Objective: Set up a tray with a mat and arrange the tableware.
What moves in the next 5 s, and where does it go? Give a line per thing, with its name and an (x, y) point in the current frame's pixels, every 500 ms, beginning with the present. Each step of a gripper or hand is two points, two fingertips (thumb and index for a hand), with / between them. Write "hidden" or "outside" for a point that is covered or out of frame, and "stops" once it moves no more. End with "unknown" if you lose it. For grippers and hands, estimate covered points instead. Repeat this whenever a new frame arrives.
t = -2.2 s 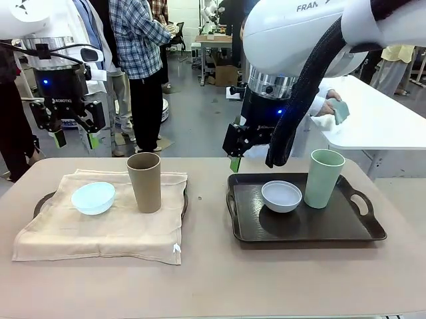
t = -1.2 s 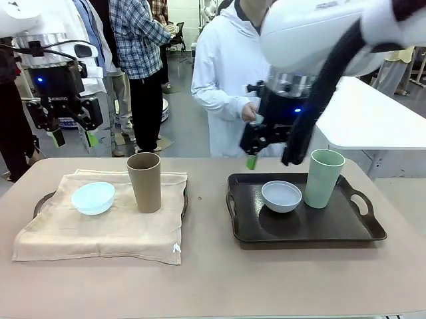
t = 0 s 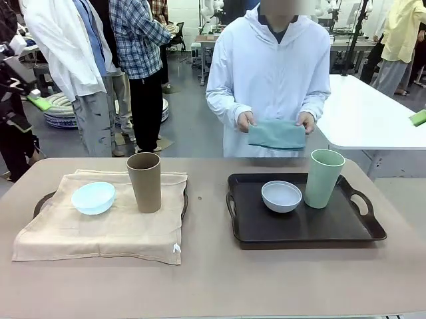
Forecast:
teal cloth mat: (277, 134) (280, 138) (280, 138) (277, 136) (274, 129) (280, 128) (275, 128) (266, 128) (260, 128) stops
hand on the left: (255, 124)/(252, 129) (258, 128)/(254, 132) (258, 127)/(255, 132) (255, 123)/(252, 128) (251, 124)/(248, 129) (253, 130)/(253, 140) (258, 124)/(259, 133) (263, 115)/(264, 122) (266, 107)/(267, 114) (262, 104)/(265, 116) (247, 108)/(250, 113)
hand on the right: (297, 124)/(303, 129) (302, 127)/(307, 132) (303, 127)/(308, 132) (299, 123)/(304, 128) (292, 112)/(299, 118) (284, 102)/(291, 106) (281, 101)/(286, 106) (280, 103)/(281, 109) (277, 105)/(276, 112) (271, 106)/(273, 111) (294, 102)/(294, 107)
robot's left gripper: (49, 112)/(33, 130) (12, 112)/(0, 137) outside outside outside outside (28, 95)/(11, 119) (74, 89)/(47, 106) (125, 106)/(93, 116) (167, 118)/(136, 128) (167, 116)/(136, 126)
robot's right gripper: outside/(417, 123) outside outside outside outside outside outside outside outside outside outside

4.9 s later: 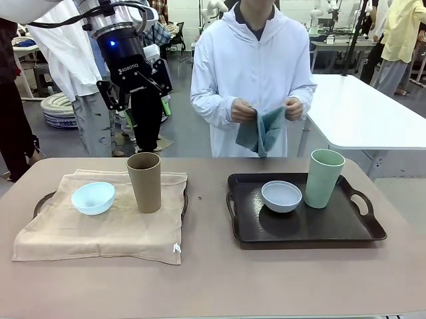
teal cloth mat: (261, 131) (270, 124) (264, 118) (261, 118) (258, 118) (258, 119) (258, 118) (259, 117) (261, 119) stops
hand on the left: (254, 109)/(256, 114) (220, 103)/(224, 110) (213, 91)/(216, 97) (221, 83)/(224, 88) (230, 74)/(232, 79) (239, 72)/(241, 77) (248, 71)/(251, 76) (250, 72)/(252, 77) (246, 76)/(249, 81) (247, 79)/(250, 84) (251, 80)/(254, 85)
hand on the right: (286, 103)/(286, 108) (326, 96)/(328, 101) (322, 102)/(324, 108) (309, 111)/(311, 117) (297, 120)/(298, 127) (286, 101)/(285, 108) (276, 76)/(274, 81) (279, 72)/(277, 77) (291, 77)/(287, 83) (291, 81)/(287, 87) (283, 83)/(280, 89)
robot's left gripper: (168, 116)/(137, 127) (186, 107)/(157, 119) (243, 133)/(213, 138) (257, 147)/(229, 148) (269, 146)/(240, 147) (267, 146)/(239, 147) (276, 161)/(247, 162) (265, 175)/(237, 176) (274, 180)/(246, 180) (273, 185)/(246, 184) (270, 187)/(244, 185)
robot's right gripper: outside outside (417, 144)/outside (387, 151)/(410, 164) (383, 162)/(406, 175) (380, 162)/(404, 176) (365, 169)/(388, 185) (348, 169)/(368, 187) (342, 165)/(359, 183) (330, 166)/(345, 182) (322, 168)/(336, 184)

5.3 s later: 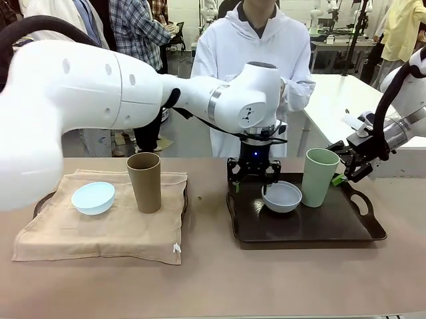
grey bowl: (282, 197) (282, 197) (282, 197) (282, 197) (282, 197) (282, 197) (280, 183) (277, 170) (278, 156) (282, 144) (284, 137)
light green cup: (318, 177) (317, 176) (315, 176) (313, 175) (312, 174) (311, 174) (327, 169) (344, 164) (361, 157) (385, 136) (391, 133)
teal cloth mat: (263, 121) (263, 121) (263, 123) (263, 126) (263, 125) (263, 125) (264, 123) (266, 122) (266, 108) (280, 111) (290, 169)
hand on the left: (253, 81)/(256, 86) (251, 79)/(255, 85) (253, 83)/(256, 88) (254, 87)/(257, 92) (254, 87)/(258, 92) (254, 87)/(258, 92) (237, 84)/(241, 90) (220, 80)/(224, 87) (213, 62)/(217, 68) (224, 70)/(229, 77) (234, 155)/(242, 167)
hand on the right: (278, 84)/(276, 90) (278, 83)/(276, 90) (278, 86)/(276, 91) (278, 88)/(276, 93) (278, 88)/(276, 94) (278, 88)/(276, 94) (298, 85)/(295, 90) (317, 81)/(313, 87) (332, 55)/(328, 62) (350, 64)/(345, 72) (367, 150)/(365, 158)
robot's left gripper: (266, 193)/(241, 191) (271, 192)/(246, 191) (272, 192)/(247, 191) (276, 195)/(251, 194) (273, 197)/(259, 197) (268, 197)/(268, 197) (265, 197)/(264, 197) (256, 178)/(255, 178) (257, 155)/(255, 155) (259, 143)/(257, 143) (260, 137)/(258, 137)
robot's right gripper: (320, 168)/(334, 184) (318, 169)/(333, 184) (315, 170)/(330, 184) (306, 174)/(321, 187) (303, 179)/(312, 186) (302, 178)/(312, 186) (307, 179)/(311, 183) (328, 166)/(344, 177) (348, 159)/(368, 172) (366, 137)/(391, 156) (371, 135)/(396, 154)

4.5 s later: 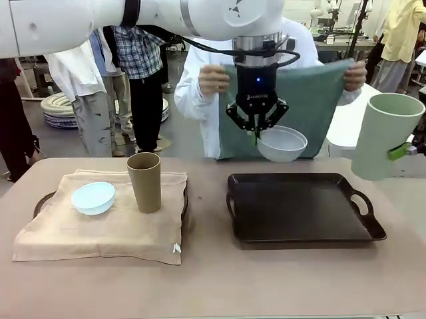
grey bowl: (282, 144) (284, 137) (284, 139) (284, 139) (284, 139) (284, 139) (284, 139) (284, 139) (282, 147) (278, 161) (275, 175)
light green cup: (385, 136) (391, 133) (390, 133) (390, 133) (390, 133) (390, 133) (390, 133) (390, 133) (381, 142) (367, 157) (352, 172)
teal cloth mat: (280, 111) (290, 169) (310, 194) (310, 221) stops
hand on the left: (224, 70)/(229, 77) (234, 155)/(242, 167) (242, 201)/(250, 214) (238, 189)/(232, 199) (232, 171)/(227, 175) (225, 141)/(222, 148) outside outside outside outside outside
hand on the right: (350, 64)/(345, 72) (367, 150)/(365, 158) (411, 198)/(403, 209) (370, 195)/(381, 210) (342, 173)/(351, 177) (309, 141)/(308, 148) outside outside outside outside (276, 156)/(279, 161)
robot's left gripper: (259, 143)/(257, 143) (260, 137)/(258, 137) (260, 139)/(258, 139) (260, 139)/(258, 139) (260, 139)/(258, 139) (260, 139)/(258, 139) (260, 139)/(258, 139) (260, 139)/(258, 139) (260, 148)/(258, 148) (254, 170)/(253, 170) (255, 180)/(253, 181)
robot's right gripper: (366, 137)/(391, 156) (371, 135)/(396, 154) (369, 135)/(395, 154) (370, 135)/(395, 154) (370, 135)/(395, 154) (370, 135)/(395, 154) (370, 135)/(395, 154) (370, 135)/(395, 154) (361, 143)/(386, 161) (338, 165)/(357, 185) (335, 175)/(352, 195)

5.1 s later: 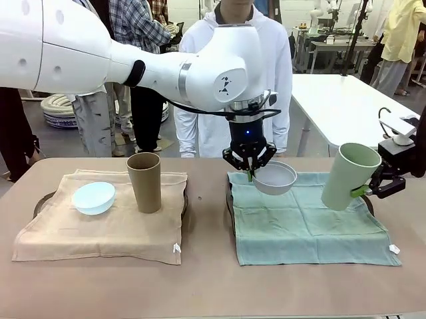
grey bowl: (274, 177) (272, 186) (269, 194) (275, 200) stops
light green cup: (349, 175) (339, 181) (329, 186) (323, 186) (322, 186) (325, 187) stops
hand on the right: (276, 156)/(279, 161) (276, 156)/(279, 161) (276, 155)/(279, 160) (284, 155)/(287, 160) (289, 155)/(293, 161) (287, 149)/(288, 155) (275, 117)/(272, 124) (263, 85)/(260, 91) (253, 62)/(250, 67) (251, 59)/(249, 64) (249, 55)/(246, 59)
robot's left gripper: (255, 180)/(253, 180) (248, 186)/(246, 186) (248, 194)/(247, 194) (258, 199)/(257, 199) (274, 199)/(249, 199) (274, 195)/(250, 195) (276, 177)/(244, 178) (260, 149)/(227, 151) (241, 127)/(206, 126) (228, 105)/(192, 103) (228, 103)/(192, 101)
robot's right gripper: (335, 175)/(352, 195) (329, 182)/(346, 201) (318, 187)/(332, 204) (313, 186)/(325, 202) (313, 184)/(327, 203) (323, 187)/(338, 205) (340, 178)/(349, 194) (359, 158)/(352, 170) (392, 130)/(372, 147) (358, 90)/(335, 102) (354, 86)/(331, 95)

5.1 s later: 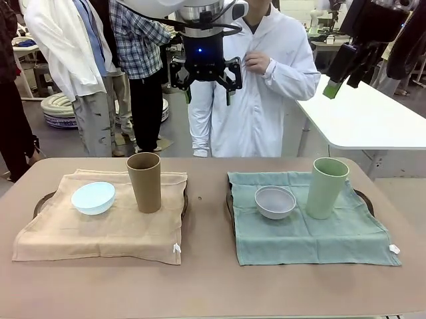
hand on the right: (248, 54)/(245, 58) (248, 55)/(245, 60) (242, 50)/(238, 54) (236, 53)/(233, 58) (236, 51)/(232, 57) (258, 95)/(258, 100) (287, 155)/(291, 159) (282, 157)/(286, 161) stops
robot's left gripper: (229, 103)/(192, 102) (228, 103)/(192, 102) (228, 103)/(192, 102) (209, 120)/(173, 120) (154, 97)/(118, 107) (108, 89)/(81, 112) (96, 92)/(71, 118) (90, 98)/(67, 125) (46, 113)/(34, 144) (20, 123)/(9, 155) (9, 118)/(3, 150)
robot's right gripper: (353, 86)/(330, 96) (353, 87)/(330, 96) (353, 87)/(330, 96) (366, 108)/(344, 119) outside/(413, 129) outside outside outside outside outside outside

